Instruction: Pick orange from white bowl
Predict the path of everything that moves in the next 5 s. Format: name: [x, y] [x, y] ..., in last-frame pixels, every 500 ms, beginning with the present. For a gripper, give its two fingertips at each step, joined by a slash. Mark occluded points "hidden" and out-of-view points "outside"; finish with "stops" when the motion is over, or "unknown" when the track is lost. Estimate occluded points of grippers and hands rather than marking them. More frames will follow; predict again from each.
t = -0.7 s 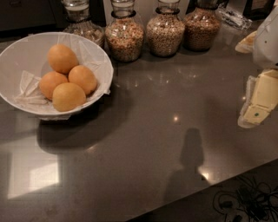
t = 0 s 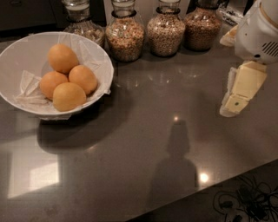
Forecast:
robot gripper: [224, 114]/[221, 42] [187, 100]/[182, 33] [150, 86]/[143, 23] [141, 84]/[134, 21] [118, 76]/[113, 14] [87, 64]/[88, 6] [67, 58]/[72, 5] [62, 61]/[69, 9] [50, 68]/[64, 20] [40, 75]/[61, 30] [45, 75]/[64, 33]

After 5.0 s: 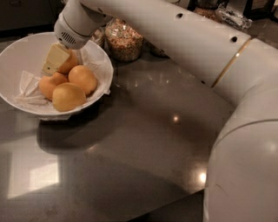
orange: [63, 59] [63, 59] [63, 59] [63, 59] [63, 59] [63, 59] [63, 59] [63, 59] [62, 59] [61, 58] [56, 56]
robot gripper: [45, 75]/[64, 33] [47, 74]/[65, 35] [48, 73]/[65, 37] [48, 73]/[64, 36] [46, 75]/[63, 34] [46, 75]/[63, 36] [48, 73]/[64, 39] [52, 70]/[65, 44] [53, 69]/[65, 45] [51, 68]/[64, 44] [46, 65]/[60, 41]

